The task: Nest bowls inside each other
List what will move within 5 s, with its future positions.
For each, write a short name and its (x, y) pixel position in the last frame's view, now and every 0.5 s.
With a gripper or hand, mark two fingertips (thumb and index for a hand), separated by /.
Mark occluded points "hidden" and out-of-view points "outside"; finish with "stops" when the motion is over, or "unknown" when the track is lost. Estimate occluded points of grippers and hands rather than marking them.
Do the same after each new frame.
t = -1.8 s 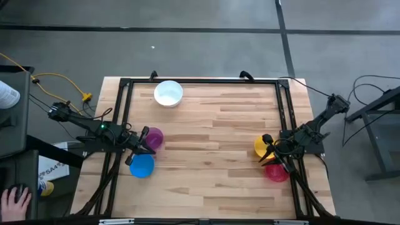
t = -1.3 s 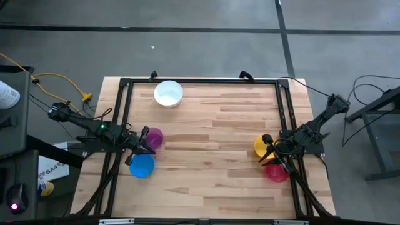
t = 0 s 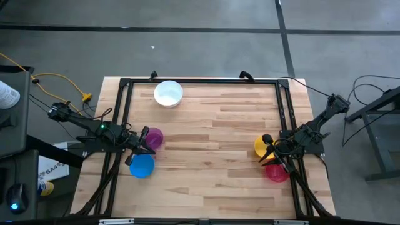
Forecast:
robot's left gripper: (156, 154)/(156, 155) (157, 150)/(157, 151) (158, 135)/(158, 135) (158, 132)/(158, 132) (157, 138)/(157, 139) (153, 151)/(153, 152) (147, 160)/(146, 161) (147, 158)/(146, 160) (153, 159)/(150, 163) (151, 158)/(148, 162) (152, 155)/(149, 159)

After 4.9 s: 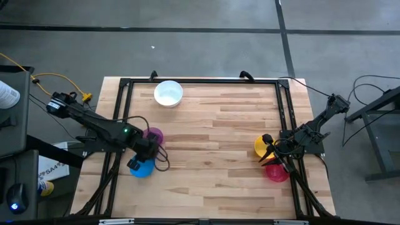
blue bowl: (142, 165) (141, 164) (139, 166) (139, 167) (140, 168) (143, 173) (154, 162) (165, 151) (170, 112) (174, 93) (174, 91)
robot's left gripper: (153, 155)/(150, 159) (153, 156)/(150, 160) (153, 156)/(150, 160) (151, 157)/(148, 161) (150, 159)/(150, 159) (150, 162)/(150, 162) (153, 165)/(153, 165) (167, 136)/(167, 136) (164, 98)/(164, 98) (166, 86)/(166, 86) (163, 85)/(163, 85)

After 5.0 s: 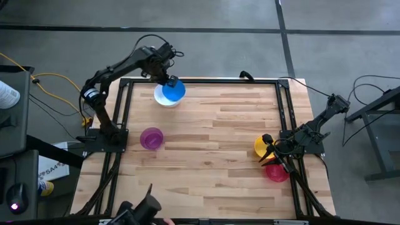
human hand: (159, 224)/(164, 219) (154, 220)/(159, 213) (153, 219)/(158, 212) (153, 218)/(157, 211) (153, 218)/(157, 211) (152, 218)/(157, 211) (151, 219)/(156, 211) outside outside outside outside
robot's left gripper: (163, 84)/(163, 84) (161, 87)/(161, 87) (160, 91)/(160, 91) (160, 93)/(161, 93) (160, 92)/(162, 93) (162, 90)/(164, 91) (160, 89)/(162, 90) (160, 95)/(162, 96) (166, 111)/(167, 113) (166, 121)/(167, 123) (156, 128)/(157, 130)

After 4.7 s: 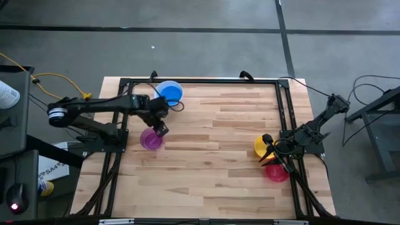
robot's left gripper: (161, 126)/(163, 128) (154, 128)/(155, 130) (152, 128)/(153, 130) (151, 128)/(152, 131) (151, 127)/(152, 132) (150, 127)/(152, 133) (150, 128)/(152, 133) (153, 123)/(154, 129) (157, 124)/(158, 130) stops

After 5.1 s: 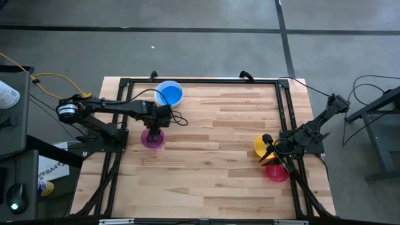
translucent purple bowl: (152, 137) (152, 138) (152, 138) (153, 139) (157, 138) (160, 138) (165, 127) (167, 108) (171, 94) stops
human hand: outside outside outside outside outside outside outside outside (154, 224)/(157, 220) (153, 220)/(155, 214) (153, 218)/(154, 212)
robot's left gripper: (158, 126)/(158, 132) (158, 128)/(158, 131) (158, 127)/(158, 130) (158, 128)/(158, 129) (158, 129)/(158, 129) (159, 129)/(159, 129) (164, 118)/(164, 118) (159, 100)/(159, 100) (162, 88)/(162, 88) (161, 87)/(161, 87) (161, 90)/(161, 90)

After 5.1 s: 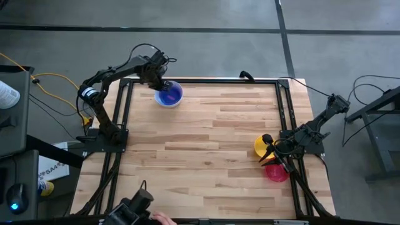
human hand: (152, 218)/(154, 212) (152, 217)/(154, 212) (151, 221)/(153, 217) (150, 224)/(152, 222) outside outside outside outside outside outside outside
robot's left gripper: (160, 91)/(160, 91) (160, 91)/(162, 92) (162, 89)/(165, 90) (160, 88)/(163, 89) (166, 97)/(169, 99) (173, 110)/(175, 113) (174, 132)/(175, 135) (173, 150)/(173, 154) (170, 154)/(169, 158) (164, 148)/(164, 152) (163, 151)/(162, 155)

